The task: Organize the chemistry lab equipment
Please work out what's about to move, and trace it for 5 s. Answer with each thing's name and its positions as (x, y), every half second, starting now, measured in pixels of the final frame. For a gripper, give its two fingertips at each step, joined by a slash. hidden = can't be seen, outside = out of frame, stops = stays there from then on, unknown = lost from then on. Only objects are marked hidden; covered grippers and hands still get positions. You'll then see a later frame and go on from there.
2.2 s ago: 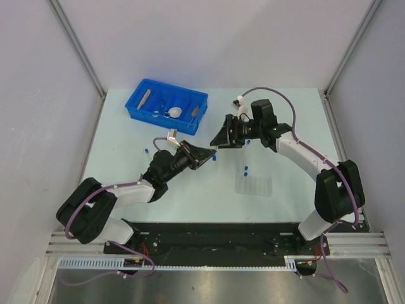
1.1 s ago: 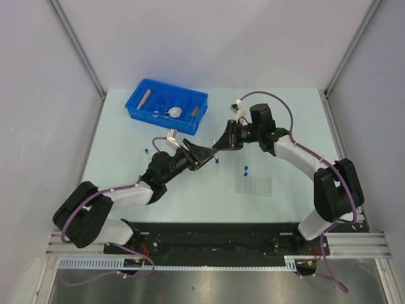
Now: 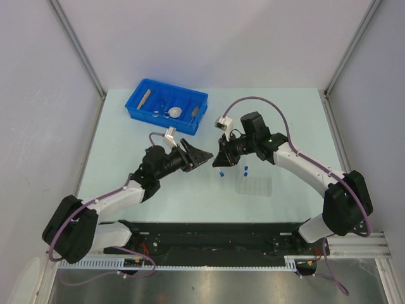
blue-capped test tube: (218, 167) (219, 167) (219, 167) (213, 167) (206, 167) (201, 161) (201, 159) (210, 154) hidden hidden hidden
robot's left gripper: (207, 159)/(212, 155) (211, 159)/(215, 156) (211, 159)/(215, 157) (213, 158)/(214, 158) (199, 161)/(199, 160) (193, 157)/(193, 156) (193, 156)/(193, 155) (196, 161)/(192, 152) (171, 153)/(179, 144) (143, 153)/(165, 154) (139, 154)/(162, 157)
robot's right gripper: (213, 164)/(214, 163) (214, 164)/(215, 163) (214, 165)/(215, 163) (214, 165)/(215, 163) (212, 166)/(219, 156) (204, 167)/(211, 161) (205, 164)/(207, 163) (210, 161)/(211, 160) (238, 154)/(239, 153) (270, 170)/(271, 168) (274, 173)/(275, 172)

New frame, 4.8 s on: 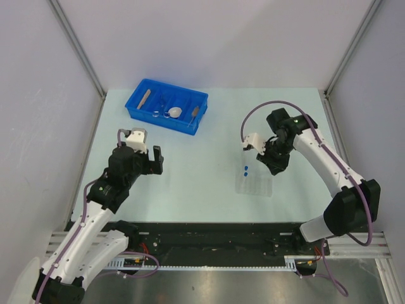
robot's left gripper: (139, 154)/(162, 157) (139, 154)/(162, 157) (139, 154)/(162, 157) (139, 155)/(162, 159) (140, 155)/(162, 159) (140, 155)/(162, 159) (140, 155)/(162, 159) (140, 155)/(162, 159) (140, 155)/(163, 159) (138, 159)/(160, 158) (139, 167)/(157, 156)
robot's right gripper: (273, 173)/(274, 171) (276, 175)/(277, 173) (278, 175)/(279, 174) (278, 176)/(279, 174) (276, 177)/(276, 176) (276, 178)/(276, 176) (277, 178)/(277, 176) (274, 181)/(275, 177) (265, 175)/(266, 170) (258, 158)/(263, 149) (261, 153)/(267, 146)

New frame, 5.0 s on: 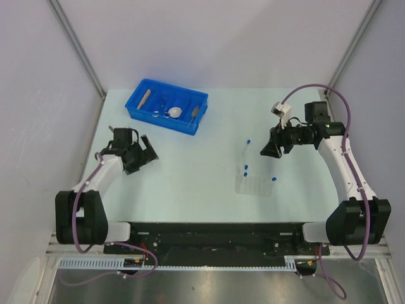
blue-capped test tube: (149, 158) (149, 158) (149, 158) (150, 158) (156, 159) (187, 157) (216, 159) (226, 159) (228, 161) (236, 165) (244, 181)
robot's left gripper: (139, 168)/(157, 158) (139, 162)/(156, 151) (141, 160)/(154, 152) (147, 159)/(151, 158) (154, 163)/(156, 162) (187, 155)/(188, 155) (218, 159)/(219, 160) (226, 160)/(227, 161) (227, 162)/(228, 163) (204, 153)/(221, 165) (171, 154)/(190, 160)
robot's right gripper: (261, 152)/(267, 145) (262, 155)/(267, 148) (262, 157)/(267, 149) (262, 158)/(267, 149) (262, 159)/(269, 146) (251, 155)/(255, 145) (230, 156)/(233, 152) (225, 158)/(228, 156) (226, 156)/(227, 156) (233, 160)/(234, 158) (245, 178)/(245, 176)

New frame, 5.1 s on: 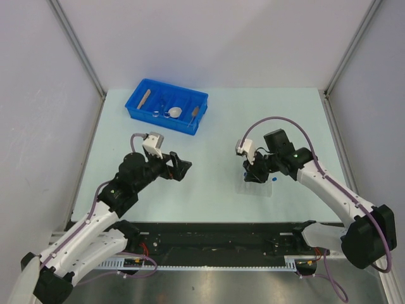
blue-capped test tube: hidden (246, 149) (246, 149) (246, 149) (246, 149) (246, 149) (246, 149) (246, 149) (246, 149) (241, 142) (231, 138)
robot's left gripper: (172, 156)/(190, 162) (173, 158)/(191, 164) (173, 160)/(191, 165) (173, 161)/(191, 166) (173, 161)/(191, 166) (171, 160)/(189, 165) (169, 160)/(186, 163) (170, 162)/(187, 165) (182, 167)/(196, 169) (198, 167)/(206, 165) (221, 155)/(228, 153)
robot's right gripper: (245, 179)/(246, 177) (241, 177)/(242, 176) (240, 178)/(241, 176) (242, 182)/(243, 180) (247, 187)/(249, 181) (247, 154)/(253, 151) (244, 145)/(253, 145) (245, 150)/(253, 149) (249, 149)/(252, 149) (245, 140)/(246, 140) (230, 137)/(231, 137)

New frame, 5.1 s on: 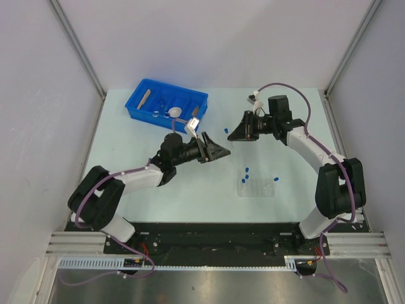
blue-capped test tube: (229, 139) (227, 144) (225, 148) (223, 158) (221, 169) (222, 171) (237, 179) (252, 187) (249, 188) stops
robot's left gripper: (223, 153)/(230, 152) (231, 150)/(236, 149) (232, 153)/(232, 153) (221, 167)/(221, 167) (220, 177)/(220, 177) (222, 178)/(222, 178) (187, 153)/(203, 163) (169, 155)/(187, 161) stops
robot's right gripper: (229, 138)/(230, 138) (229, 141)/(230, 141) (228, 144)/(231, 144) (234, 156)/(238, 148) (225, 165)/(226, 161) (223, 167)/(223, 166) (238, 172)/(238, 171) (252, 187)/(253, 185) (246, 185)/(246, 184) (246, 187)/(246, 185) (246, 194)/(248, 184)

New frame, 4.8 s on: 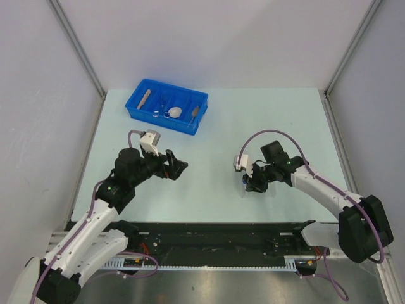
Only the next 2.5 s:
robot's left gripper: (169, 157)/(187, 163) (165, 157)/(183, 163) (155, 149)/(175, 154) (131, 145)/(154, 150) (119, 153)/(144, 156) unknown
robot's right gripper: (246, 190)/(246, 187) (252, 186)/(255, 173) (264, 159)/(278, 142) (288, 119)/(311, 117) (295, 114)/(319, 115) unknown

